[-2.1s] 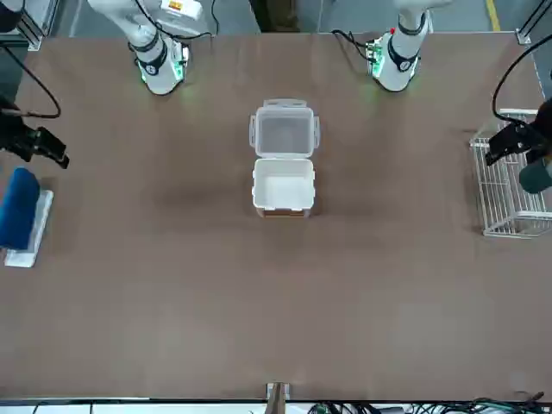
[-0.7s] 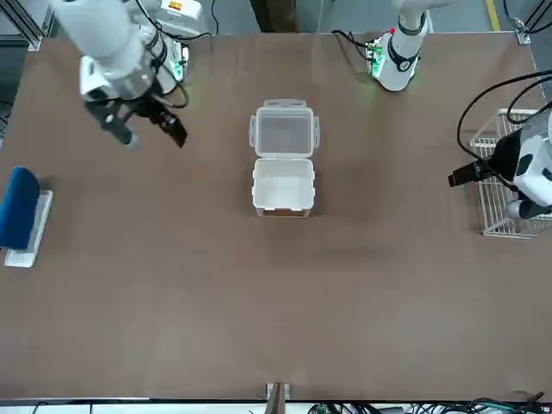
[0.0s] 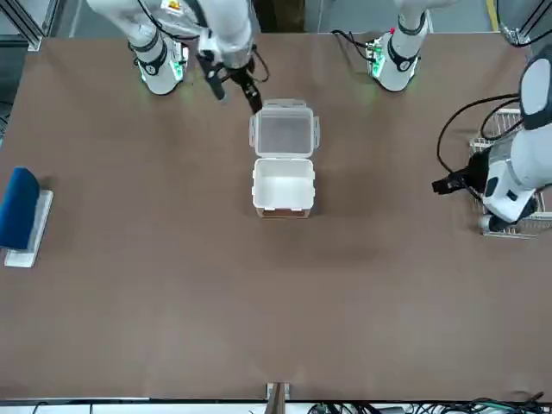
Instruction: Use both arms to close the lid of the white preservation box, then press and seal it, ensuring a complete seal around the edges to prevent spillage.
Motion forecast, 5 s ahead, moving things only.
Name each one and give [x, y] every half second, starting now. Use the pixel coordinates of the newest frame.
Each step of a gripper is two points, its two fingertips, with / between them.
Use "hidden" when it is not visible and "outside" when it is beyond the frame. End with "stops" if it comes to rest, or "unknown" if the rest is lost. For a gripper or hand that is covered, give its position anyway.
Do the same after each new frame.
left gripper: [255, 113]/[260, 109] [273, 102]/[278, 98] [278, 105]/[282, 103] [279, 111]/[284, 108] [281, 115]/[286, 112] stops
right gripper: [436, 192]/[432, 184] [425, 195]/[421, 185] [407, 204]/[402, 193] [396, 204]/[392, 194] stops

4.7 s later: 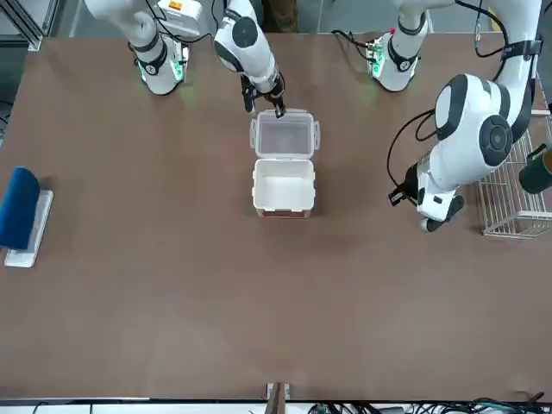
white plastic box with hinged lid: [284, 163] [284, 163] [284, 162] [285, 163] [285, 170] [285, 184] stops
left gripper: [278, 118]/[285, 114] [278, 119]/[285, 115] [280, 119]/[286, 116] [278, 123]/[285, 120] [271, 145]/[279, 141] [257, 190]/[265, 187] [249, 213]/[258, 211] [270, 192]/[277, 191] [276, 198]/[283, 197] stops
right gripper: [392, 205]/[389, 196] [393, 205]/[390, 196] [394, 206]/[391, 196] [395, 206]/[392, 197] [396, 206]/[392, 197] [396, 206]/[392, 197] [394, 211]/[389, 200] [371, 216]/[366, 206] [352, 219]/[347, 210] [336, 211]/[331, 203] [331, 205]/[326, 197]

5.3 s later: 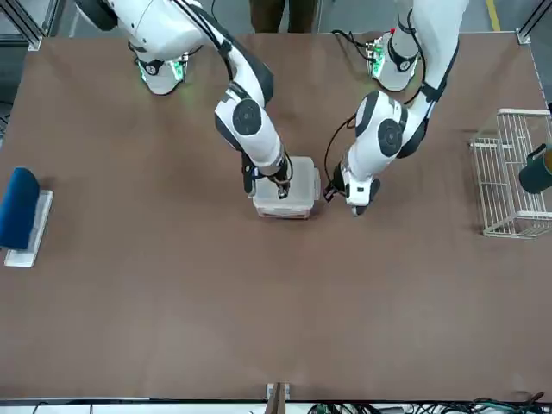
left gripper: [280, 198]/[287, 197] [281, 198]/[288, 195] [281, 198]/[288, 195] [281, 197]/[288, 195] [281, 197]/[288, 195] [281, 197]/[288, 195] [281, 197]/[288, 195] [281, 197]/[288, 195] [279, 197]/[286, 195] [275, 197]/[282, 195] [270, 197]/[276, 194]
right gripper: [328, 202]/[323, 194] [322, 198]/[317, 191] [320, 198]/[317, 191] [320, 199]/[316, 192] [319, 199]/[316, 192] [319, 199]/[316, 192] [319, 199]/[315, 192] [317, 198]/[313, 191] [316, 196]/[311, 189] [314, 194]/[309, 187] [309, 192]/[304, 185]

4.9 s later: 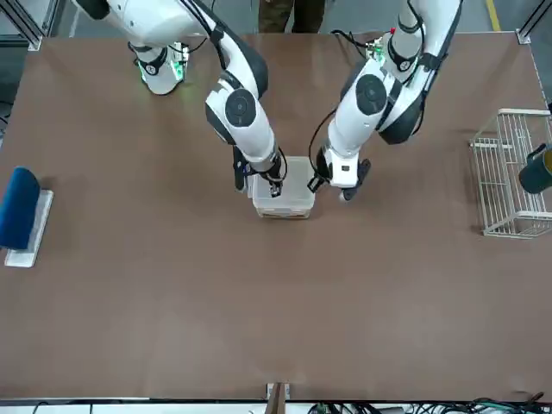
left gripper: [273, 198]/[279, 195] [259, 195]/[264, 192] [246, 193]/[249, 189] [233, 191]/[234, 186] [236, 187]/[237, 183] [243, 186]/[244, 181] [249, 183]/[249, 178] stops
right gripper: [313, 192]/[308, 185] [295, 191]/[290, 185] [276, 191]/[271, 184] [258, 190]/[253, 183] [258, 190]/[253, 183] [258, 190]/[253, 183] [258, 190]/[253, 183] [258, 190]/[253, 183] [258, 190]/[253, 183] [259, 191]/[254, 184] [266, 198]/[261, 191]

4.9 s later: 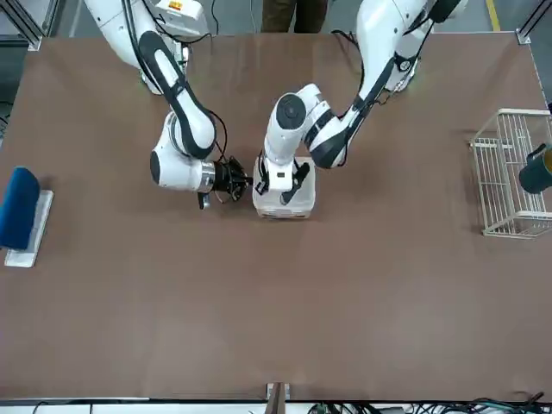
left gripper: [253, 183]/[253, 179] [240, 183]/[240, 178] [229, 214]/[231, 206] [217, 245]/[222, 234] [244, 241]/[247, 232] [271, 238]/[272, 230] [285, 229]/[285, 222] [288, 227]/[288, 220] [290, 225]/[290, 219] stops
right gripper: [261, 195]/[256, 188] [285, 209]/[279, 202] [293, 205]/[288, 198] [301, 202]/[296, 195] stops

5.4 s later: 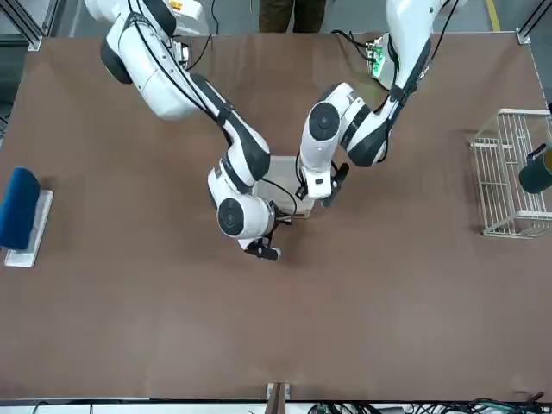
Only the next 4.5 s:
left gripper: [292, 223]/[292, 217] [292, 223]/[292, 217] [293, 223]/[293, 216] [293, 223]/[293, 216] [293, 222]/[293, 215] [291, 223]/[291, 216] [285, 227]/[285, 220] [262, 234]/[263, 225] [214, 241]/[215, 227] [139, 228]/[141, 214]
right gripper: [301, 200]/[296, 194] [301, 200]/[296, 194] [301, 200]/[296, 194] [301, 199]/[296, 193] [301, 199]/[296, 193] [304, 200]/[299, 194] [312, 202]/[307, 196] [336, 204]/[330, 197] [385, 206]/[378, 198] [430, 188]/[425, 178]

